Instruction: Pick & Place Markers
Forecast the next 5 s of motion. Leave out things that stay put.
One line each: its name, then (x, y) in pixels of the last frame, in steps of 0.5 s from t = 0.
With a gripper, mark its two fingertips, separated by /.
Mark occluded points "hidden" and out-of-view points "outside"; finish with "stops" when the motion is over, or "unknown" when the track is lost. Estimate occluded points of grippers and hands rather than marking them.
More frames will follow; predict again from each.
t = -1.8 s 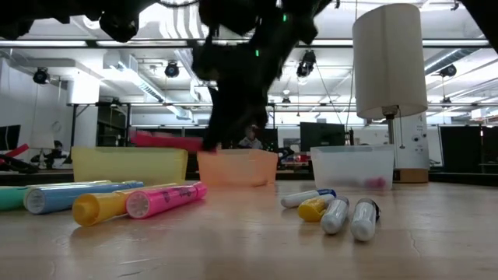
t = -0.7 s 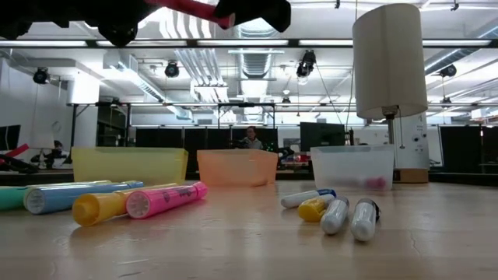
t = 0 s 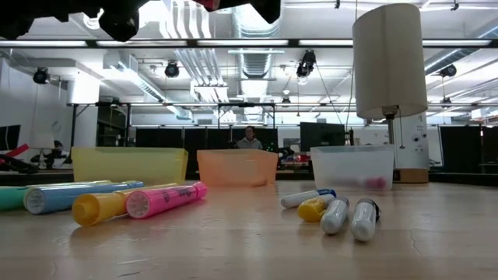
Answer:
slim pink highlighter: (191, 0) (191, 0) (188, 1) (180, 4) (158, 57) (136, 110) (129, 142) (127, 181) stops
robot's left gripper: outside outside outside outside (152, 59)/(154, 58) (133, 102)/(135, 101) (125, 131)/(127, 132) (133, 132)/(136, 134) (150, 112)/(154, 111) (180, 43)/(180, 31) outside
robot's right gripper: outside/(205, 7) outside/(197, 5) outside/(191, 2) outside/(200, 17) (226, 36)/(237, 56) (227, 34)/(237, 55) (227, 41)/(237, 62) (230, 48)/(239, 67) (239, 67)/(247, 83) (209, 62)/(208, 73) (206, 81)/(199, 83)

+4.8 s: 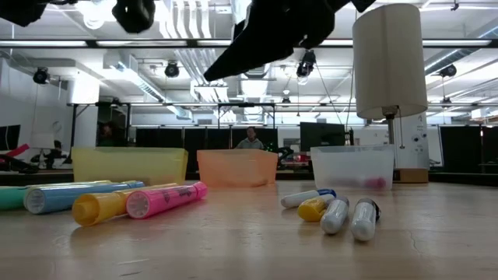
thick pink highlighter: (165, 199) (165, 199) (166, 199) (170, 198) (174, 197) (190, 138) (209, 82) (211, 31) (207, 18) (202, 5) (201, 0)
pink highlighter cap: (198, 191) (198, 191) (204, 191) (219, 193) (233, 195) (251, 139) (258, 86) (252, 38) (243, 24) (233, 10) (230, 7)
orange highlighter: (123, 203) (123, 203) (114, 202) (91, 201) (68, 200) (87, 201) (110, 202) (101, 202) stops
blue highlighter: (82, 197) (82, 197) (80, 197) (76, 196) (72, 195) (79, 196) stops
robot's right gripper: (210, 76)/(206, 80) (183, 119)/(176, 116) (195, 185)/(178, 175) (205, 207)/(188, 198) (202, 205)/(200, 205) (213, 143)/(212, 146) (226, 89)/(227, 92) (219, 38)/(221, 42) (205, 4)/(207, 9) stops

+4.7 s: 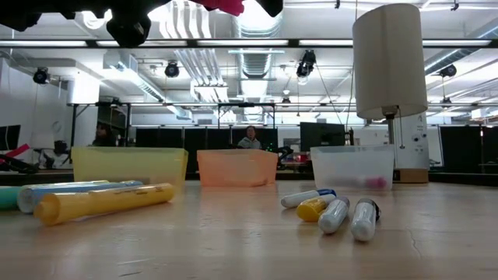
thick pink highlighter: (201, 0) (202, 0) (196, 23) (180, 46) (178, 39) (168, 13) hidden hidden hidden hidden hidden
pink highlighter cap: (230, 5) (230, 8) (233, 38) (162, 179) (135, 181) (140, 182) (157, 183) (154, 183) (150, 183) (147, 183) (143, 183)
orange highlighter: (103, 202) (103, 202) (82, 201) (87, 201) (90, 201) (86, 201) (93, 201) (90, 201) stops
robot's left gripper: outside outside (170, 10)/(168, 4) (167, 36)/(167, 31) (166, 33)/(166, 29) (159, 15)/(159, 9) outside outside outside stops
robot's right gripper: (201, 1)/(204, 6) (200, 5)/(205, 13) (214, 37)/(228, 56) (220, 47)/(234, 65) (219, 67)/(233, 82) (183, 58)/(201, 81) (167, 125)/(192, 135) (143, 161)/(170, 167) (137, 174)/(164, 177) (150, 187)/(165, 187) (155, 192)/(155, 192)

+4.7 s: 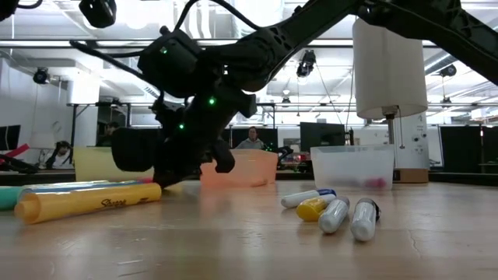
pink highlighter cap: (146, 183) (141, 183) (136, 183) (131, 184) hidden hidden hidden (219, 190) (240, 192) (249, 194) (251, 194)
robot's right gripper: (155, 189)/(159, 189) (152, 188)/(153, 187) (119, 174)/(132, 169) (112, 169)/(125, 165) (118, 174)/(126, 169) (118, 194)/(126, 190) (128, 188)/(131, 187) (199, 194)/(199, 193) (250, 203)/(239, 198) (273, 173)/(250, 164) (262, 151)/(248, 149)

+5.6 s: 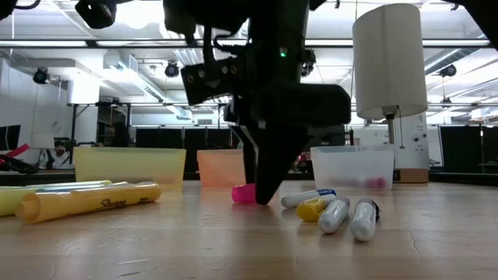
orange highlighter: (87, 201) (87, 201) (87, 201) (87, 201) (87, 201) (88, 201) (97, 202) (105, 202) (111, 203) (117, 204) (152, 208)
blue highlighter: (85, 197) (85, 197) (85, 197) (85, 197) (85, 197) (86, 197) (93, 197) (100, 197) (105, 197) (111, 198) (145, 200)
robot's right gripper: (263, 201)/(254, 192) (260, 204)/(250, 195) (257, 203)/(249, 195) (262, 203)/(259, 201) (254, 177)/(253, 176) (244, 85)/(244, 85) (222, 75)/(223, 79) (152, 66)/(158, 75) (89, 72)/(114, 95) (60, 172)/(88, 176) (115, 202)/(132, 197)

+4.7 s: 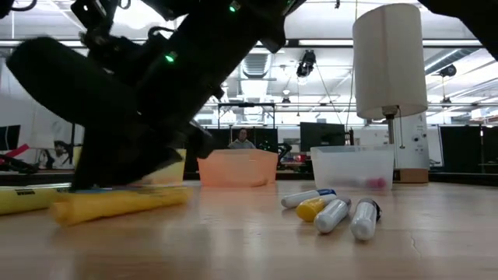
pink highlighter cap: hidden hidden hidden (237, 196) (229, 195) (221, 194) (220, 193) (221, 193) (222, 193) hidden hidden
orange highlighter: (119, 204) (175, 211) (230, 218) (264, 222) stops
blue highlighter: (113, 198) (167, 202) (221, 206) (253, 208) stops
gray marker with purple cap: (332, 215) (341, 214) (349, 214) stops
gray marker with black cap: (365, 219) (375, 220) (385, 221) (391, 221) stops
gray marker with yellow cap: (316, 208) (326, 207) (337, 207) (343, 207) stops
robot's right gripper: (75, 187)/(99, 187) (132, 187)/(146, 182) (204, 141)/(223, 150) (226, 149)/(251, 158) (225, 167)/(244, 173) (219, 171)/(220, 167) (213, 198)/(216, 191) (212, 205)/(215, 201) (209, 188)/(211, 188) (168, 75)/(172, 78) outside

